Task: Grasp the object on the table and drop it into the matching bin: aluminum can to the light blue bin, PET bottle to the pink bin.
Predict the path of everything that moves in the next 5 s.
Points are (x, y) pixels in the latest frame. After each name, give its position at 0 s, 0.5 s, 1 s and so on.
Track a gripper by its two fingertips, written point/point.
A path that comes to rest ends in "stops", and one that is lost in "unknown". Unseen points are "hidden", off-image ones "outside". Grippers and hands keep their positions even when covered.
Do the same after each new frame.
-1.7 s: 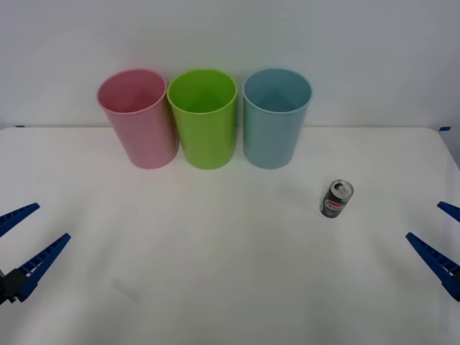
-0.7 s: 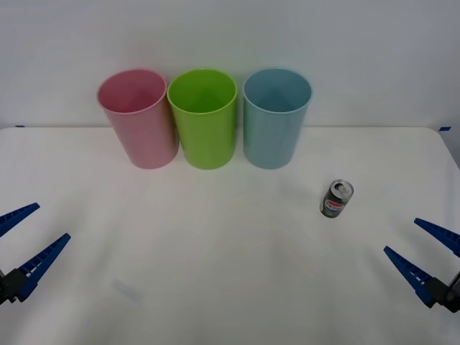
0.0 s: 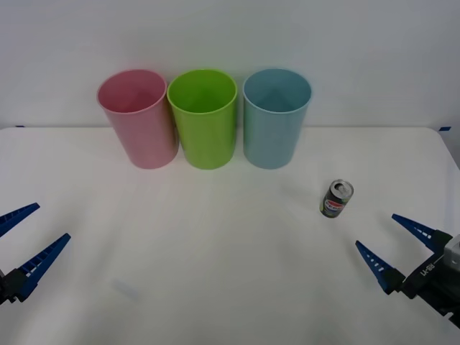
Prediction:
black aluminum soda can: (336, 198) (336, 198) (336, 198) (336, 198) (336, 198) (336, 197) (335, 190) (334, 183) (336, 170) (345, 137) (338, 91)
robot's right gripper: (361, 242)/(395, 217) (335, 226)/(370, 208) (320, 211)/(353, 196) (313, 201)/(347, 187) (309, 195)/(343, 183) (314, 194)/(339, 184) (325, 188)/(327, 187) (323, 178)/(326, 177) (323, 161)/(325, 160) (331, 125)/(333, 124) (324, 78)/(326, 77)

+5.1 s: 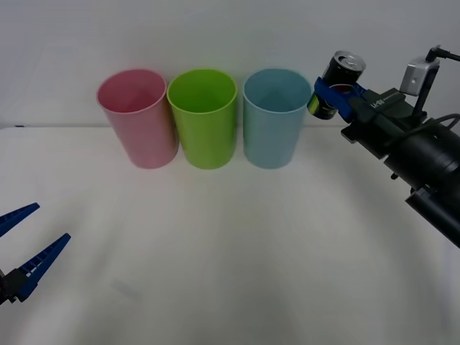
black aluminum soda can: (336, 85) (311, 60) (296, 47) (290, 47) hidden hidden hidden hidden hidden hidden hidden
robot's right gripper: (321, 73)/(323, 72) (296, 48)/(299, 47) (285, 36)/(288, 35) (280, 38)/(283, 38) (266, 40)/(291, 37) (266, 42)/(306, 38) (280, 57)/(320, 49) (303, 96)/(342, 82) (323, 139)/(360, 119) (351, 190)/(387, 159) (382, 237)/(417, 200)

